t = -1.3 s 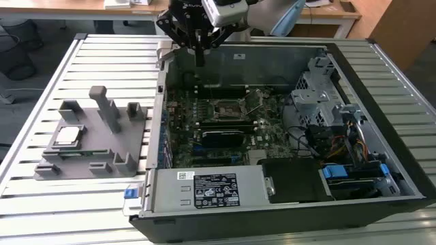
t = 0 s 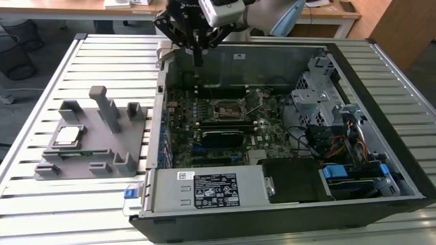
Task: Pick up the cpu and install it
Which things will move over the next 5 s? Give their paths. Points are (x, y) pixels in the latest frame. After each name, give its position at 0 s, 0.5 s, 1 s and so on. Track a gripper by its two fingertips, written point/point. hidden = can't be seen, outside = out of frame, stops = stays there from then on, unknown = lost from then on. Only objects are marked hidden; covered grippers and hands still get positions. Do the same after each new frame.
gripper: (199, 68)/(198, 68) (196, 68)/(195, 68) (192, 68)/(192, 68) (189, 68)/(188, 68) (186, 69)/(185, 69) (182, 69)/(182, 69) (179, 69)/(179, 69) (175, 69)/(174, 69) (170, 70)/(170, 70) (167, 70)/(166, 70) (164, 70)/(163, 70)

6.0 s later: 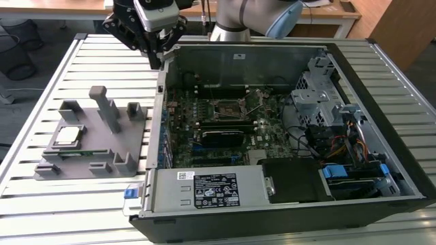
gripper: (158, 71)/(158, 71) (156, 72)/(155, 72) (153, 72)/(153, 72) (151, 72)/(151, 72) (146, 73)/(146, 73) (143, 73)/(143, 73) (139, 74)/(139, 74) (136, 75)/(135, 75) (132, 75)/(132, 75) (127, 76)/(126, 76) (116, 77)/(116, 77)

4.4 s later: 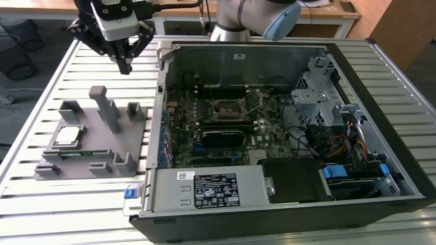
gripper: (128, 76)/(128, 76) (119, 76)/(118, 76) (108, 77)/(108, 77) (96, 79)/(95, 79) (83, 80)/(83, 80) (72, 81)/(72, 81) (61, 83)/(61, 83) (48, 83)/(48, 83) (37, 84)/(36, 84) (27, 84)/(27, 84) (26, 84)/(25, 84)

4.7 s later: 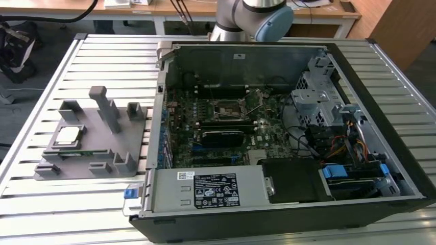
gripper: (26, 84)/(25, 84) (26, 84)/(25, 84) (26, 85)/(26, 85) (27, 88)/(26, 88) (27, 91)/(27, 91) (28, 95)/(28, 95) (33, 98)/(26, 97) (40, 100)/(22, 99) (47, 101)/(19, 102) (51, 103)/(20, 104) (53, 106)/(23, 107)

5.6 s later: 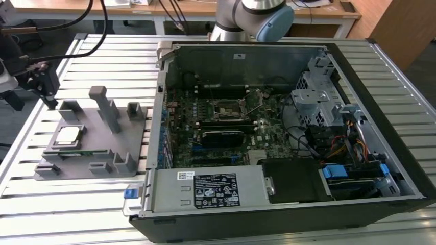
gripper: (56, 110)/(27, 111) (58, 112)/(29, 114) (60, 115)/(32, 116) (62, 117)/(34, 118) (63, 119)/(35, 120) (64, 120)/(36, 121) (65, 121)/(38, 123) (67, 124)/(40, 125) (70, 126)/(42, 127) (73, 127)/(43, 129) (75, 129)/(47, 129)

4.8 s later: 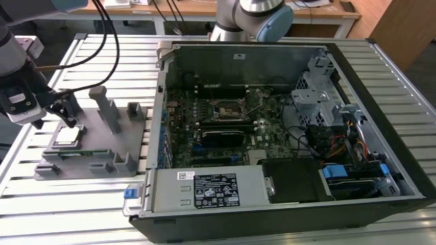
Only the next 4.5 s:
gripper: (74, 128)/(45, 129) (76, 130)/(48, 131) (77, 132)/(50, 133) (79, 134)/(52, 134) (80, 135)/(53, 135) (81, 136)/(54, 136) (81, 137)/(55, 137) (82, 138)/(56, 138) stops

